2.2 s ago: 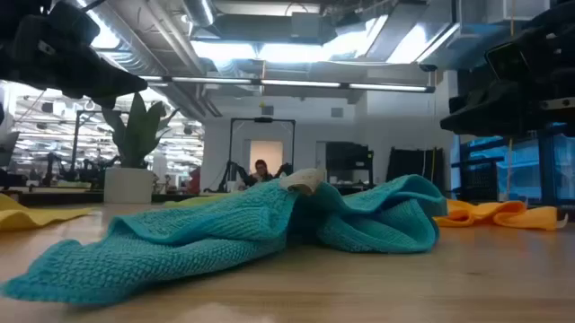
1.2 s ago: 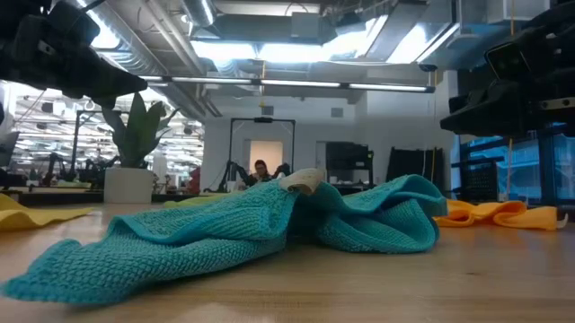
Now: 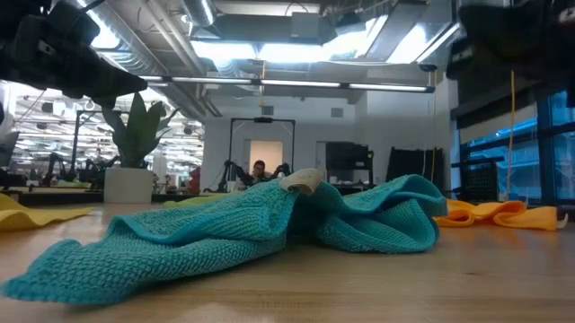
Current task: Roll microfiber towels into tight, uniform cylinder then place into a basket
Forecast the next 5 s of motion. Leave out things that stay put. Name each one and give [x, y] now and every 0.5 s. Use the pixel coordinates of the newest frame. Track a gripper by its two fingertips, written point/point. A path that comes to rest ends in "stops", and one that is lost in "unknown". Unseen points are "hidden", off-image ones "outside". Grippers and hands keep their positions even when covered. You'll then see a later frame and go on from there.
robot's left gripper: [144, 85]/[143, 84] [144, 85]/[143, 84] [144, 85]/[143, 84] [144, 85]/[143, 84] [131, 41]/[128, 39] [164, 58]/[162, 57] [179, 84]/[178, 84] [181, 79]/[179, 78] stops
robot's right gripper: [463, 6]/[463, 6] outside outside outside outside [401, 21]/[400, 21] [401, 24]/[401, 24] [366, 93]/[365, 94] [363, 119]/[363, 120] [295, 119]/[296, 119] [244, 149]/[249, 148]

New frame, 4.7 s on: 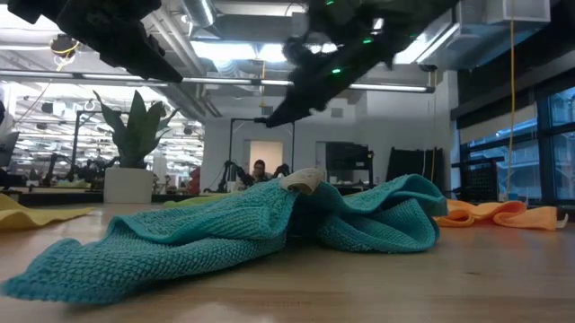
robot's left gripper: [180, 79]/[179, 78] [175, 74]/[174, 73] [173, 73]/[172, 71] [174, 73]/[172, 71] [175, 72]/[173, 70] [175, 72]/[173, 70] [174, 71]/[172, 70] [174, 71]/[172, 70] [172, 73]/[170, 72] [169, 75]/[167, 73] [169, 78]/[168, 77]
robot's right gripper: [266, 127]/[269, 126] [243, 162]/[249, 160] [242, 166]/[250, 165] [245, 165]/[255, 166] [243, 180]/[253, 181] [240, 180]/[250, 181] [245, 190]/[252, 191] [251, 191]/[252, 191] [248, 167]/[248, 167] [268, 143]/[268, 143] [288, 142]/[288, 142]

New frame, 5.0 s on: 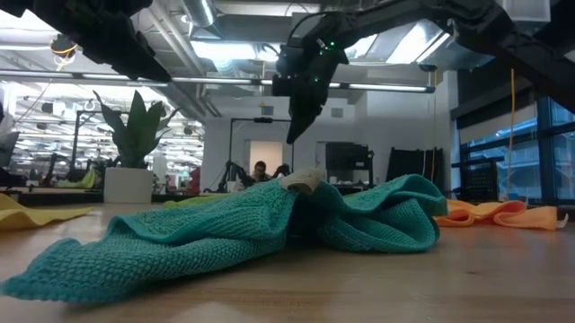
green microfiber towel: [241, 201] [241, 201] [241, 201] [241, 201] [224, 204] [205, 206] stops
robot's left gripper: [169, 78]/[168, 77] [172, 97]/[171, 96] [186, 169]/[185, 169] [175, 214]/[176, 214] [117, 232]/[116, 231] [83, 224]/[81, 223] [105, 186]/[105, 186] [145, 124]/[144, 124] [162, 76]/[162, 75] [179, 91]/[179, 91] [176, 103]/[176, 103]
robot's right gripper: [288, 142]/[288, 142] [291, 140]/[288, 141] [302, 102]/[300, 105] [315, 94]/[312, 98] [316, 90]/[313, 95] [311, 105]/[306, 110] [314, 125]/[308, 129] [321, 93]/[315, 98] [365, 31]/[355, 40] [333, 79]/[327, 82] [289, 103]/[284, 103]

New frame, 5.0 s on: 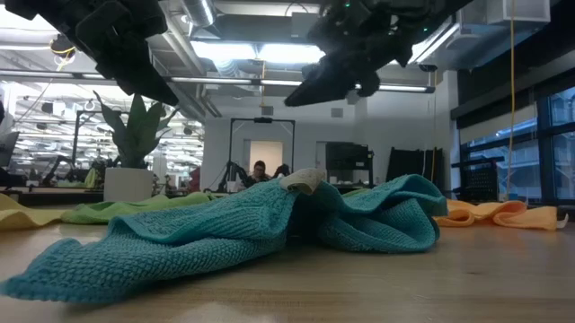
green microfiber towel: [202, 206] [202, 206] [202, 206] [202, 206] [206, 205] [212, 202] [216, 200] [206, 205] stops
robot's left gripper: [176, 103]/[176, 103] [159, 119]/[158, 119] [158, 119]/[158, 118] [158, 118]/[158, 118] [160, 117]/[160, 117] [160, 117]/[160, 117] [158, 115]/[158, 115] [157, 114]/[157, 114] [157, 114]/[157, 114] [157, 114]/[157, 114] [162, 120]/[162, 120]
robot's right gripper: [289, 103]/[284, 103] [248, 125]/[248, 125] [219, 172]/[224, 169] [214, 196]/[220, 192] [223, 200]/[227, 196] [228, 195]/[228, 195] [259, 173]/[260, 173] [294, 177]/[294, 177] [299, 181]/[301, 178] [295, 179]/[301, 172] [294, 161]/[300, 154]

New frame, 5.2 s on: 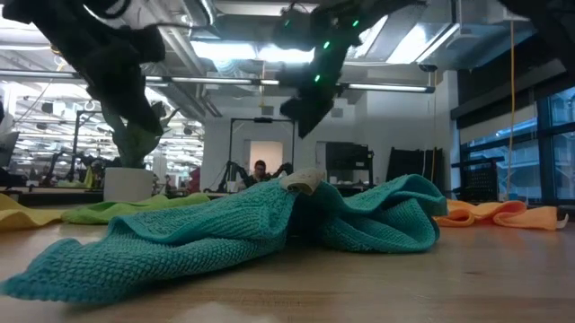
green microfiber towel: [202, 206] [202, 206] [202, 206] [202, 206] [202, 206] [202, 206] [198, 205] [193, 204] stops
robot's left gripper: [161, 136]/[161, 136] [154, 159]/[154, 159] [149, 163]/[149, 163] [135, 183]/[135, 185] [131, 198]/[131, 200] [129, 201]/[130, 205] [128, 194]/[131, 198] [134, 185]/[137, 189] [121, 184]/[126, 188] [130, 154]/[134, 158] [146, 142]/[149, 145]
robot's right gripper: [302, 137]/[308, 131] [318, 104]/[323, 104] [326, 101]/[325, 104] [320, 96]/[320, 98] [321, 96]/[320, 98] [321, 96]/[320, 99] [321, 96]/[320, 99] [320, 96]/[320, 99] [321, 102]/[320, 104] [322, 104]/[321, 105] [351, 124]/[345, 127]

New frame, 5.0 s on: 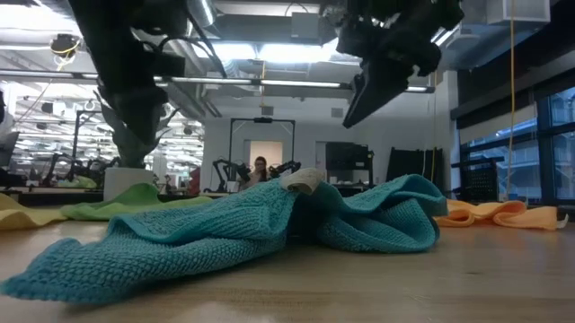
green microfiber towel: [190, 204] [190, 204] [190, 204] [190, 204] [190, 204] [190, 204] [192, 204] [196, 202] [199, 200] [222, 195] [251, 189]
robot's left gripper: [146, 142]/[149, 145] [145, 162]/[145, 163] [126, 157]/[120, 156] [74, 183]/[64, 185] [75, 197]/[65, 201] [79, 200]/[71, 204] [71, 214]/[62, 219] [72, 212]/[72, 212] [101, 189]/[101, 189] [212, 148]/[212, 148] [287, 151]/[287, 151]
robot's right gripper: [351, 124]/[345, 127] [362, 155]/[355, 157] [364, 163]/[355, 164] [364, 163]/[355, 164] [363, 163]/[355, 163] [363, 163]/[354, 163] [363, 163]/[354, 163] [361, 161]/[353, 162] [362, 162]/[353, 162] [367, 134]/[360, 136] [376, 134]/[369, 136]

